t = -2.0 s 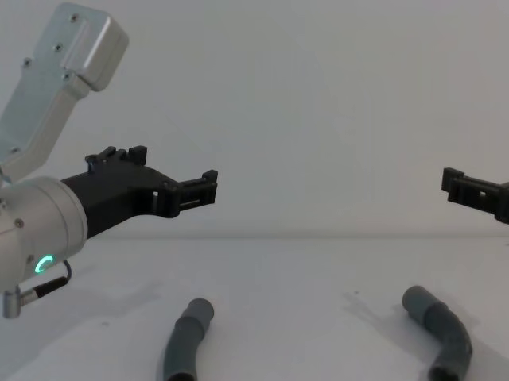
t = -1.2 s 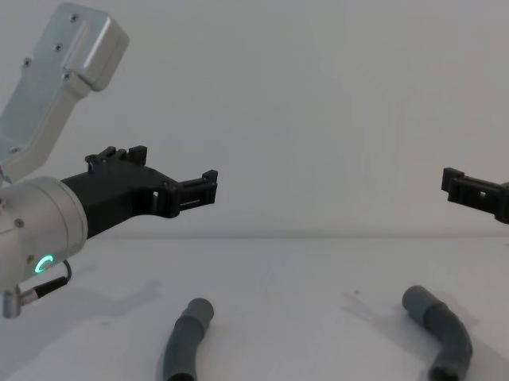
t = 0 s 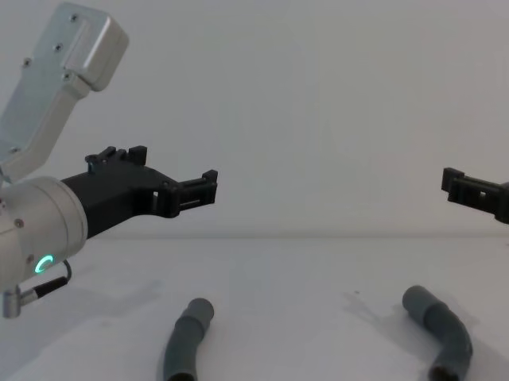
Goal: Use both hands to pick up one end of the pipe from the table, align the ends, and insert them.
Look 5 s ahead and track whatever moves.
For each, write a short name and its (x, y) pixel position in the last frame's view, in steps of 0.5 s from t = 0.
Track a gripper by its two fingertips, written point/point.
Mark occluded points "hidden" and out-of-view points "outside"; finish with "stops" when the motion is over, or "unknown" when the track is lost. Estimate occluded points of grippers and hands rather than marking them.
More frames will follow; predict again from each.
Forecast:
left gripper: (210, 177)/(138, 153) (211, 179)/(139, 155) (228, 210)/(153, 190) (229, 254)/(149, 235) (231, 294)/(147, 277) (237, 321)/(154, 306) (242, 338)/(159, 323) (242, 339)/(161, 325) (241, 337)/(162, 324) (242, 336)/(164, 324) (244, 336)/(168, 323)

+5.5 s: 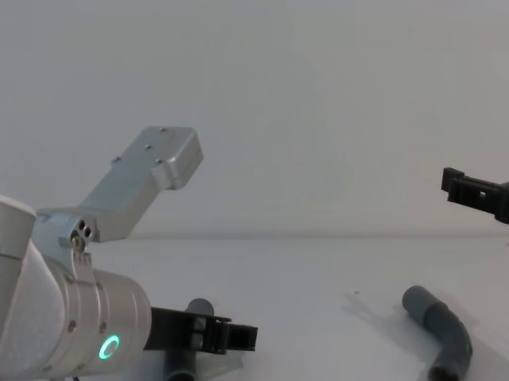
grey hose with white connector: (186, 339) (198, 339) stops
left gripper: (247, 335)/(172, 323) (234, 331)/(189, 324) (227, 329)/(196, 325) stops
right gripper: (451, 178)/(507, 164) (451, 178)/(507, 164) (451, 178)/(507, 165) (451, 197)/(507, 184) (449, 240)/(507, 228) (434, 274)/(504, 263) (419, 293)/(494, 282) (415, 305)/(487, 293) (417, 314)/(488, 302) (419, 320)/(490, 308) (426, 320)/(482, 311)

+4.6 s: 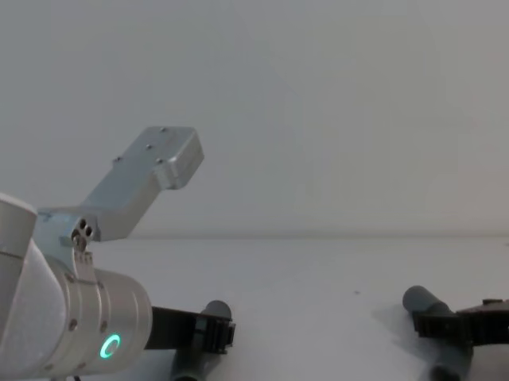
grey hose with white connector: (201, 340) (201, 340) (201, 340) (201, 340) (204, 333) (210, 293) (209, 258) (210, 248) (212, 243) (216, 241) (222, 244)
grey hose with open socket: (444, 332) (453, 331) (457, 330) (460, 328) (460, 312) (454, 271) (456, 254) (462, 257) (469, 263) (474, 269) (471, 271)
left gripper: (227, 329)/(196, 325) (227, 329)/(196, 325) (227, 329)/(196, 325) (227, 329)/(196, 325) (232, 324)/(201, 318) (236, 287)/(207, 280) (236, 254)/(209, 243) (239, 245)/(212, 232) (242, 243)/(215, 228) (247, 242)/(221, 225) (254, 245)/(230, 229)
right gripper: (420, 321)/(491, 310) (428, 320)/(480, 312) (434, 319)/(476, 312) (439, 318)/(472, 312) (435, 296)/(466, 291) (426, 252)/(456, 247) (423, 234)/(450, 224) (431, 245)/(452, 226) (442, 262)/(455, 233) (449, 276)/(457, 238) (444, 280)/(450, 239)

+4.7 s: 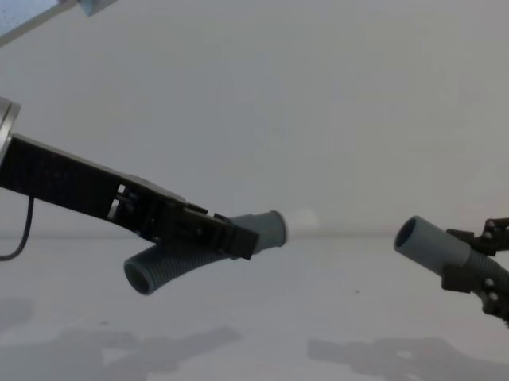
grey hose with white connector: (220, 244) (224, 244) (227, 244) (227, 242) (228, 242) (231, 246) (231, 253) (227, 261) (227, 266) (226, 272) (228, 272)
grey hose with open socket: (474, 269) (469, 273) (464, 277) (462, 279) (461, 281) (458, 285) (455, 287) (453, 291) (445, 304) (436, 302) (432, 301)
left gripper: (251, 245)/(226, 228) (255, 245)/(232, 229) (258, 244)/(237, 230) (258, 242)/(237, 228) (260, 243)/(238, 228) (263, 245)/(242, 231) (264, 251)/(243, 237) (260, 259)/(241, 244) (261, 264)/(242, 249) (259, 270)/(240, 256) (260, 270)/(241, 255)
right gripper: (448, 277)/(455, 238) (442, 283)/(447, 240) (437, 289)/(441, 242) (435, 292)/(438, 245) (434, 295)/(436, 247) (428, 298)/(429, 250) (423, 299)/(424, 250) (422, 304)/(422, 253) (412, 316)/(411, 266) (403, 315)/(402, 264) (397, 313)/(395, 263)

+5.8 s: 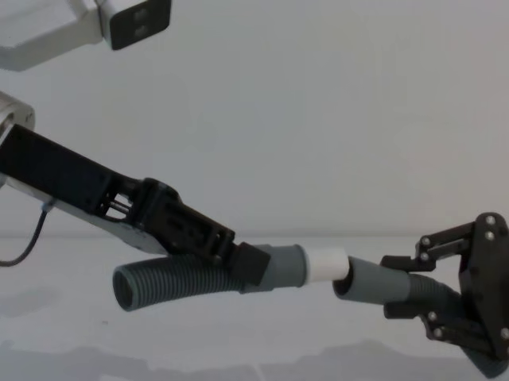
grey hose with white connector: (231, 271) (226, 274) (227, 272) (234, 273) (241, 278) (235, 285) (222, 284) (222, 281) (222, 282) (218, 284) (216, 284)
grey hose with open socket: (425, 299) (423, 295) (422, 295) (419, 297) (415, 297) (410, 300) (409, 300) (405, 298) (401, 294) (399, 292) (397, 292)
left gripper: (262, 269)/(243, 255) (258, 271)/(239, 256) (258, 270)/(239, 256) (264, 269)/(246, 256) (274, 270)/(254, 258) (270, 276)/(251, 264) (256, 277)/(238, 264) (256, 274)/(237, 261) (256, 275)/(238, 261) (253, 276)/(234, 263) (250, 277)/(231, 264)
right gripper: (387, 310)/(385, 262) (385, 306)/(382, 257) (383, 306)/(381, 257) (381, 307)/(379, 258) (379, 306)/(376, 258) (374, 309)/(372, 261) (375, 311)/(372, 263) (372, 310)/(369, 262) (367, 305)/(365, 258) stops

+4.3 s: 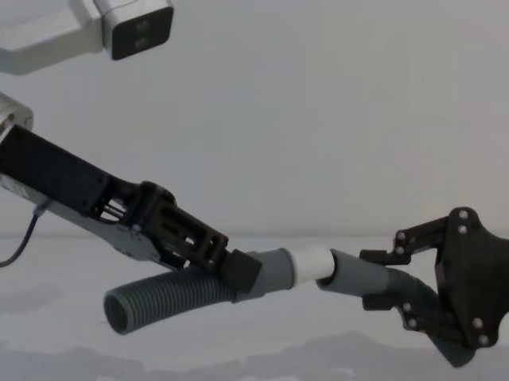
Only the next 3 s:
grey hose with white connector: (220, 284) (217, 284) (221, 289) (224, 296) (218, 298) (220, 297) (226, 299)
left gripper: (254, 276)/(235, 263) (251, 277)/(233, 263) (255, 282)/(238, 268) (259, 288)/(241, 274) (253, 289)/(236, 275) (254, 288)/(237, 274) (261, 289)/(244, 276)

